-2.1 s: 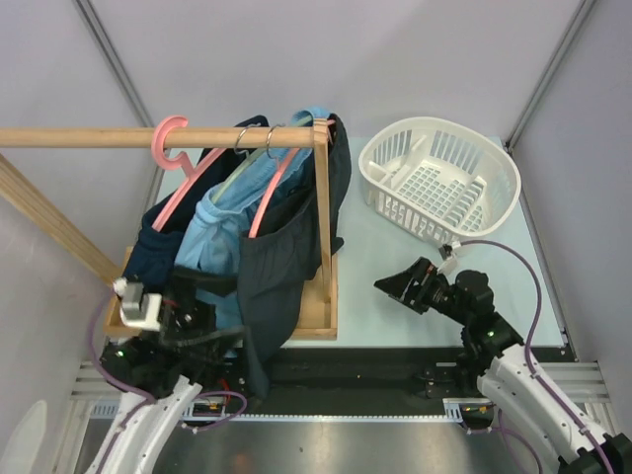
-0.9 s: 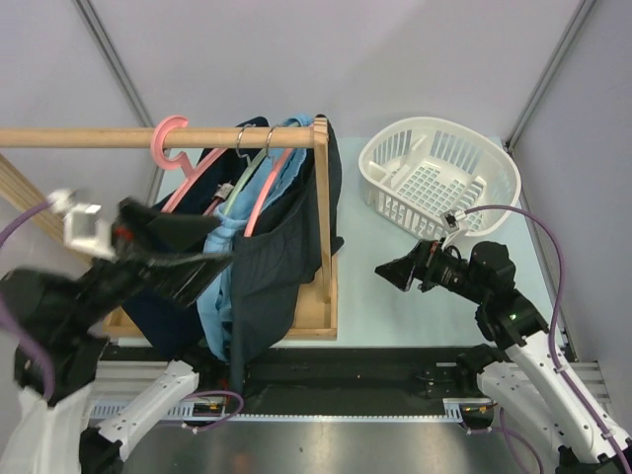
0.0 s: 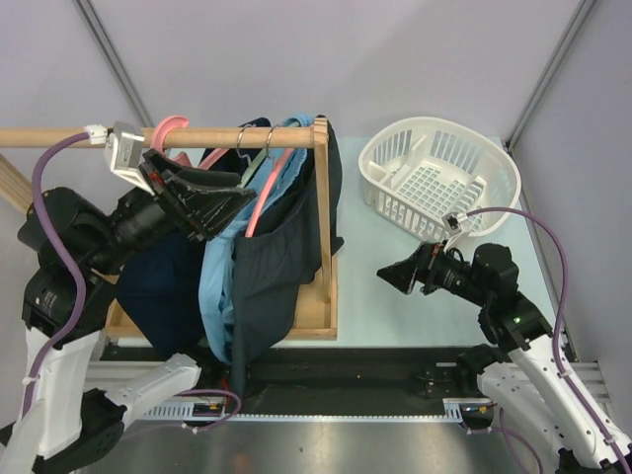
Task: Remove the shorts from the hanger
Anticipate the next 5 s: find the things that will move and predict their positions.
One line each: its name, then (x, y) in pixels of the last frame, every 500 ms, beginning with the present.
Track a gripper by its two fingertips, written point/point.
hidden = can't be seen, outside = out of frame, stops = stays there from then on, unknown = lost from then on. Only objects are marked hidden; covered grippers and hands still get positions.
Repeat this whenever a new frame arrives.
dark grey shorts: (281, 257) (281, 257) (279, 258) (276, 258) (271, 256) (261, 261) (265, 266) (273, 271) (279, 276) stops
pink hanger with metal hook: (280, 182) (280, 182) (281, 181) (279, 180) (271, 176) (257, 187) (264, 203) (277, 211) (286, 215) stops
robot's left gripper: (241, 176)/(255, 190) (260, 177)/(280, 187) (256, 178)/(273, 184) (267, 182)/(275, 185) (260, 181)/(261, 181) (235, 192)/(237, 193) (227, 217)/(228, 218) (267, 221)/(268, 222) (275, 223)/(276, 223) stops
robot's right gripper: (378, 271)/(397, 267) (377, 269)/(396, 266) (377, 269)/(396, 266) (377, 269)/(396, 267) (377, 269)/(396, 267) (377, 268)/(397, 266) (375, 267)/(395, 265) (382, 225)/(403, 227) (374, 178)/(394, 182) (350, 166)/(368, 169) (343, 165)/(355, 168)

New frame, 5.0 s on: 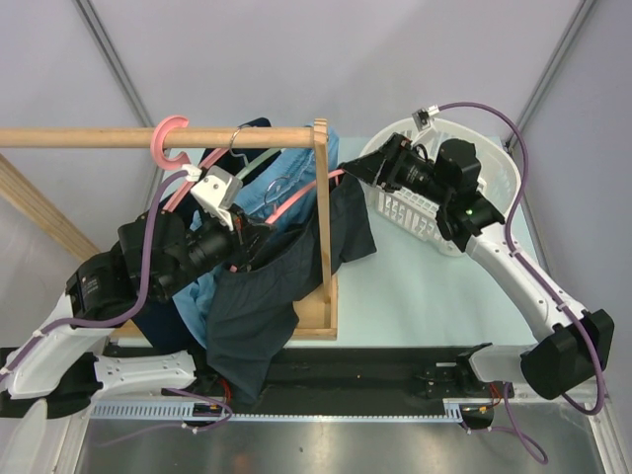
dark grey shorts: (278, 277) (278, 278) (275, 287) (278, 293) (287, 299) (300, 298) (321, 276) (359, 246) (434, 237) (406, 261) (379, 280)
pink hanger with metal hook: (284, 217) (284, 220) (280, 221) (280, 213) (280, 203) (277, 204) (267, 221) (264, 237) (265, 247) stops
robot's left gripper: (272, 225)/(273, 226) (269, 229)/(271, 230) (262, 233)/(263, 234) (253, 228)/(254, 229) (252, 220)/(253, 221) (265, 202)/(266, 203) (234, 217)/(236, 217) (244, 228)/(245, 228) (249, 236)/(250, 237) stops
robot's right gripper: (343, 166)/(354, 169) (349, 166)/(349, 166) (366, 179)/(366, 179) (363, 201)/(363, 201) (353, 214)/(353, 214) (346, 199)/(346, 199) (375, 177)/(375, 177) (451, 165)/(451, 165) (482, 151)/(482, 151) (383, 178)/(383, 178) (385, 250)/(387, 250)

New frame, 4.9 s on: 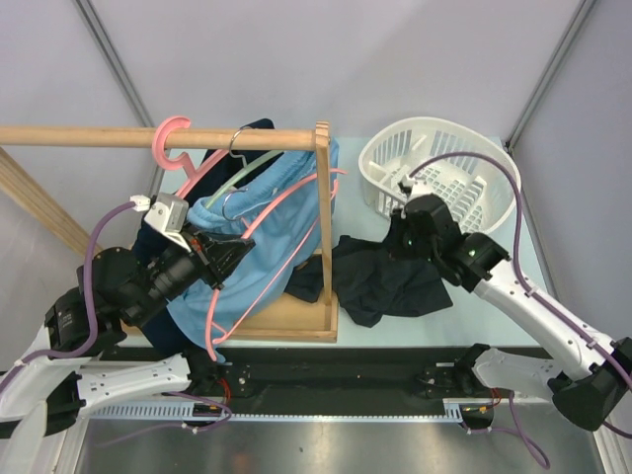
dark grey shorts: (380, 279) (375, 280) (370, 278) (371, 265) (378, 241) (424, 177) (457, 156) (441, 188) (441, 195) stops
pink hanger with metal hook: (265, 250) (267, 252) (266, 253) (265, 254) (265, 254) (264, 255) (262, 258) (263, 258) (265, 259) (258, 249) (275, 212)
robot's left gripper: (251, 239)/(252, 240) (255, 242)/(256, 243) (254, 243)/(255, 244) (252, 244)/(253, 245) (253, 245)/(254, 246) (253, 245)/(254, 246) (249, 249)/(250, 249) (252, 249)/(253, 249) (255, 250)/(256, 250) (249, 237)/(250, 238) (271, 195)/(273, 195)
robot's right gripper: (383, 242)/(385, 242) (363, 282)/(395, 277) (344, 299)/(376, 287) (358, 293)/(365, 291) (382, 256)/(382, 256) (454, 147)/(454, 147) (485, 119)/(485, 119) (447, 163)/(483, 178) (383, 202)/(419, 207) (353, 202)/(383, 204) (368, 201)/(398, 204)

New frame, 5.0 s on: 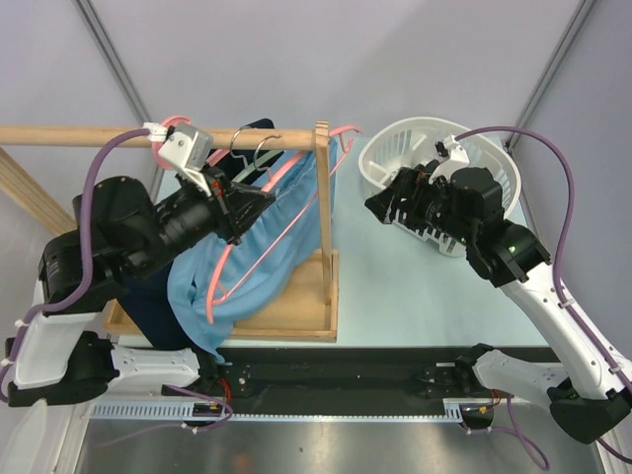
pink hanger with metal hook: (275, 212) (289, 203) (295, 199) (300, 204) (306, 210) (306, 211) (305, 211) (303, 210) (303, 211) (303, 211) (309, 214)
pale green hanger: (259, 181) (259, 181) (259, 181) (259, 181) (259, 181) (259, 181) (259, 181) (259, 181) (257, 180) (253, 178) (229, 193)
robot's left gripper: (271, 195)/(273, 195) (296, 181)/(298, 182) (303, 179)/(304, 180) (301, 180)/(306, 182) (264, 172)/(294, 190) (163, 177)/(188, 187) (216, 166)/(244, 175) (229, 171)/(247, 178) (245, 174)/(256, 180) (244, 177)/(246, 178) (200, 191)/(202, 192)
robot's right gripper: (368, 201)/(398, 204) (373, 205)/(405, 208) (373, 210)/(405, 212) (374, 212)/(405, 215) (377, 211)/(409, 214) (377, 214)/(408, 217) stops

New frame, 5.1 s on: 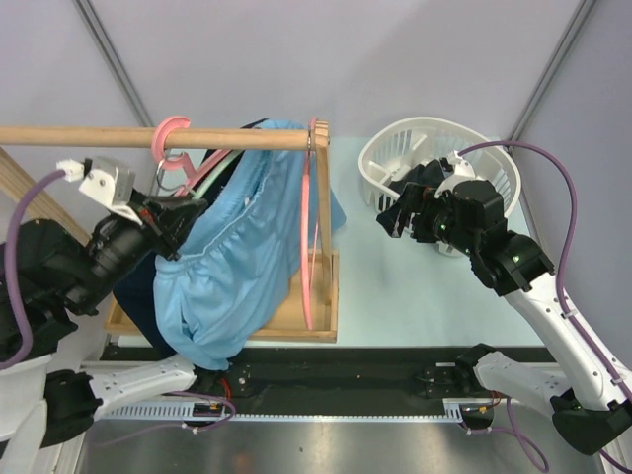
pink hanger with metal hook: (310, 214) (300, 211) (301, 204) (304, 221) (314, 212) (313, 212) (314, 214) (314, 215) (312, 216) stops
light blue shorts: (240, 249) (265, 268) (278, 289) (279, 302) (279, 303) (279, 303) (279, 302) (278, 301) (282, 303) (291, 302) (355, 238)
pale green hanger: (225, 196) (256, 220) (284, 240) (292, 252) (293, 253) (292, 254) (286, 257) (283, 246) (282, 236) (279, 230) (265, 243)
robot's left gripper: (202, 198)/(204, 199) (238, 226)/(240, 227) (271, 248)/(273, 248) (283, 256)/(285, 256) (286, 256)/(287, 257) (285, 257)/(287, 258) (275, 261)/(276, 262) (271, 249)/(272, 250) (274, 219)/(276, 219) (264, 203)/(266, 203) (250, 228)/(252, 228)
robot's right gripper: (380, 216)/(412, 219) (375, 220)/(407, 223) (362, 218)/(392, 222) (336, 226)/(363, 227) (328, 229)/(352, 229) (343, 225)/(343, 225) (355, 224)/(355, 224) (360, 225)/(360, 225) (345, 220)/(345, 220) (362, 198)/(362, 198) (441, 155)/(441, 155)

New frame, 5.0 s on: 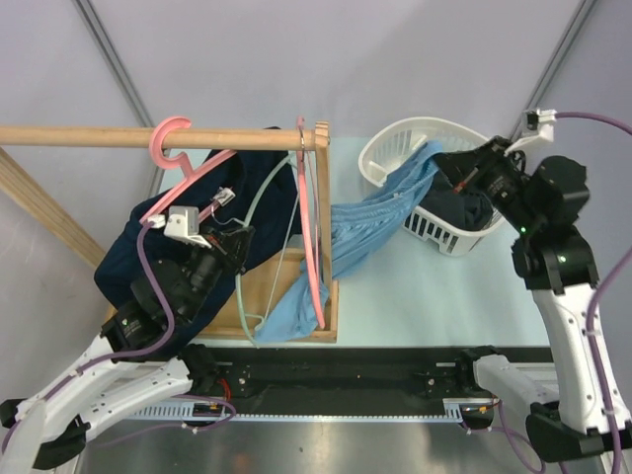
light blue shorts: (352, 239) (397, 235) (386, 265) (379, 277) (376, 277) (375, 274) (375, 270) (394, 239) (440, 179) (470, 141) (457, 188)
pale green hanger: (265, 242) (271, 259) (272, 264) (272, 265) (273, 266) (272, 266) (272, 266) (271, 267) (271, 270) stops
robot's left gripper: (249, 227)/(251, 227) (263, 236)/(265, 237) (262, 240)/(264, 241) (263, 242)/(265, 243) (264, 243)/(265, 243) (264, 243)/(265, 244) (263, 243)/(264, 244) (261, 244)/(263, 244) (260, 247)/(261, 247) stops
robot's right gripper: (438, 155)/(438, 155) (451, 157)/(451, 157) (360, 217)/(375, 217) (373, 262)/(406, 262) (353, 286)/(385, 279) (359, 281)/(379, 277) (373, 273)/(376, 272) (411, 221)/(415, 221) (462, 135)/(467, 137) (503, 84)/(508, 86) (456, 139)/(492, 154)

